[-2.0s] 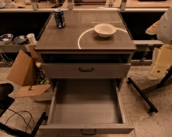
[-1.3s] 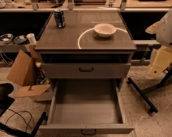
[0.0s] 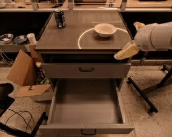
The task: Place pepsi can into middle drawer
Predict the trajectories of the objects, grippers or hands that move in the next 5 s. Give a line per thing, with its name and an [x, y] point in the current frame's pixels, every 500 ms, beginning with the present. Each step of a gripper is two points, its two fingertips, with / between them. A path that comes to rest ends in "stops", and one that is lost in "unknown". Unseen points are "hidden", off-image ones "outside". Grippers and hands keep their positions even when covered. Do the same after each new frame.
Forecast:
robot gripper with yellow fingers: [115, 57]/[135, 24] [116, 54]/[137, 21] [108, 48]/[128, 17] [95, 40]/[115, 13] [83, 31]/[101, 9] [78, 30]/[97, 9] [75, 29]/[94, 10] [69, 27]/[87, 11] [64, 24]/[83, 11] [58, 22]/[78, 10] [55, 22]/[75, 11]

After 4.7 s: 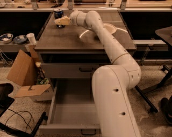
blue pepsi can: [60, 18] [60, 18] [60, 18] [60, 18] [60, 18] [59, 18] [59, 18] [58, 19] [57, 20] [61, 18] [66, 15]
robot gripper with yellow fingers: [55, 22]/[76, 10] [54, 22]/[74, 11] [53, 22]/[73, 13] [52, 20]/[72, 10] [51, 18]/[69, 10] [51, 17]/[64, 10] [52, 15]/[60, 10] [51, 16]/[59, 10] [50, 16]/[58, 10] [54, 14]/[62, 8] [58, 11]/[66, 5]

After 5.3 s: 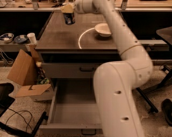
blue pepsi can: [69, 14] hidden hidden hidden [77, 4] [77, 42] [72, 72] [71, 73] [69, 80] [67, 90] [65, 100]
robot gripper with yellow fingers: [61, 9]/[69, 3] outside outside outside [71, 0]/[83, 0] [69, 36]/[82, 33] [64, 68]/[76, 62] [63, 70]/[75, 64] [62, 77]/[73, 71] [60, 88]/[70, 81] [59, 98]/[68, 91]

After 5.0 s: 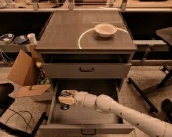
blue pepsi can: [65, 100] [65, 103] [67, 103] [70, 101] [71, 100] [70, 101] [70, 102] [65, 108] [59, 114] stops
robot gripper with yellow fingers: [59, 98]/[68, 91] [59, 101]/[68, 94] [62, 101]/[70, 95] [65, 100]/[73, 93] [66, 100]/[74, 93] [65, 101]/[73, 94] [65, 102]/[73, 94] [65, 105]/[76, 92] [64, 108]/[78, 90] [68, 112]/[81, 93] [73, 120]/[85, 99]

